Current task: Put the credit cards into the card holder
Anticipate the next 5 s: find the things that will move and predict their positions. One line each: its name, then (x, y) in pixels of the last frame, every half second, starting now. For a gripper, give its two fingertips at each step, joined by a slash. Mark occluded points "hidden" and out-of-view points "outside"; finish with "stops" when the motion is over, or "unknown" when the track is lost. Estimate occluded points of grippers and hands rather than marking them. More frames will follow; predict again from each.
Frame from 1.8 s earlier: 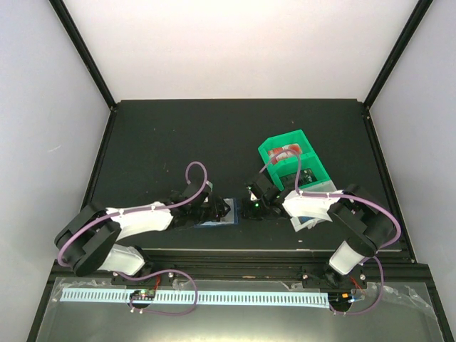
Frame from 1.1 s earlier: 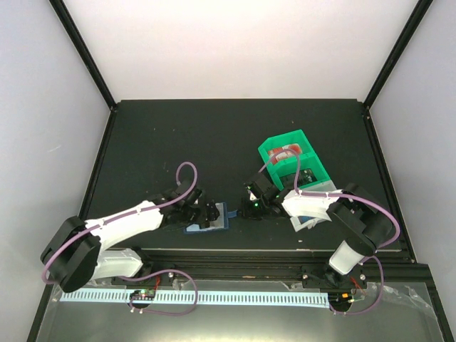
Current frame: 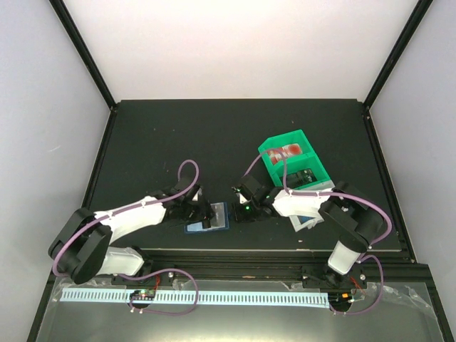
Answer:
blue card holder: (207, 218) (209, 218) (210, 219) (210, 219) (208, 218) (212, 216) (217, 214) (225, 213) (232, 212) stops
left gripper: (213, 212)/(209, 224) (222, 209)/(214, 223) (222, 209)/(215, 222) (195, 203)/(193, 213) (171, 203)/(169, 213) (170, 203)/(168, 213) (171, 204)/(168, 214) (173, 205)/(170, 214) (176, 206)/(172, 214) (181, 206)/(177, 215) (199, 203)/(196, 212)
right gripper: (232, 210)/(234, 217) (231, 210)/(233, 217) (237, 209)/(239, 216) (206, 213)/(215, 225) (181, 223)/(193, 236) (184, 220)/(194, 231) (189, 216)/(196, 226) (196, 214)/(203, 222) (203, 210)/(211, 217) (213, 208)/(220, 214) (225, 211)/(232, 218)

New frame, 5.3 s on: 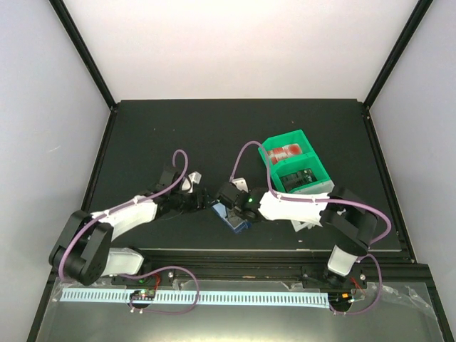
blue card holder: (231, 212) (231, 211) (229, 209) (220, 204) (218, 204) stops
left gripper: (214, 199)/(212, 205) (221, 195)/(220, 201) (225, 192)/(225, 198) (219, 194)/(219, 200) (217, 192)/(217, 199) (216, 190)/(216, 197) (212, 194)/(212, 198) (213, 195)/(213, 198) (221, 199)/(221, 204) (228, 205)/(227, 209) (232, 207)/(230, 214)
right gripper: (227, 213)/(235, 220) (238, 215)/(244, 222) (246, 213)/(249, 220) (240, 203)/(243, 210) (238, 202)/(241, 209) (237, 202)/(241, 209) (237, 202)/(240, 209) (236, 202)/(240, 209) (236, 201)/(240, 208) (239, 198)/(242, 206) (237, 195)/(241, 203)

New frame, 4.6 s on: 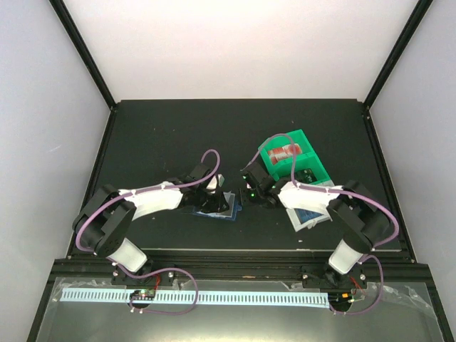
green and white card bins: (302, 180) (302, 180) (302, 180) (302, 180) (302, 180) (300, 176) (297, 172) (295, 170) (277, 168) (271, 167) (271, 167)
blue credit card: (316, 207) (316, 207) (316, 207) (316, 207) (316, 207) (313, 203) (309, 199) (307, 197) (292, 193) (289, 190) (289, 190)
left gripper: (229, 205)/(227, 209) (233, 207)/(230, 214) (226, 203)/(223, 210) (226, 199)/(224, 206) (236, 195)/(234, 207) (259, 183)/(258, 194) (277, 172)/(275, 180) (278, 169)/(276, 175) (261, 170)/(259, 176) (256, 172)/(254, 177) (256, 172)/(254, 177)
right gripper: (240, 197)/(243, 205) (237, 195)/(240, 203) (239, 196)/(242, 204) (265, 185)/(272, 193) (295, 191)/(305, 198) (301, 195)/(313, 200) (298, 191)/(310, 196) (297, 190)/(309, 194) (290, 181)/(301, 184) (284, 183)/(295, 184) (285, 186)/(296, 186)

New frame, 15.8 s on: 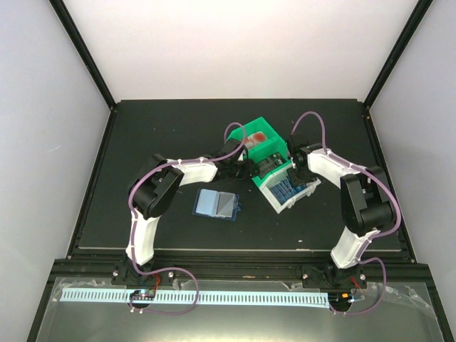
blue credit card: (289, 188) (289, 180) (281, 173) (268, 177) (264, 175) (261, 174) (258, 177) (258, 178) (259, 177) (259, 175) (259, 172)
blue credit card: hidden hidden (281, 173) (268, 177) (264, 175) (261, 174) (258, 177) (258, 178) (259, 177) (258, 169) (255, 155)
left gripper: (259, 168)/(256, 174) (258, 169)/(257, 175) (262, 167)/(261, 173) (267, 167)/(266, 171) (266, 167)/(265, 170) (264, 166)/(263, 169) (260, 168)/(259, 171) (260, 169)/(260, 172) (262, 169)/(261, 172) (260, 160)/(259, 163) (256, 147)/(255, 150)
right gripper: (293, 185)/(299, 183) (293, 172)/(296, 174) (279, 171)/(280, 175) (265, 177)/(266, 180) (262, 173)/(263, 176) (265, 165)/(265, 168) (266, 156)/(266, 159) (265, 159)/(266, 162) (266, 161)/(268, 167) (267, 159)/(269, 165) (267, 155)/(269, 161)

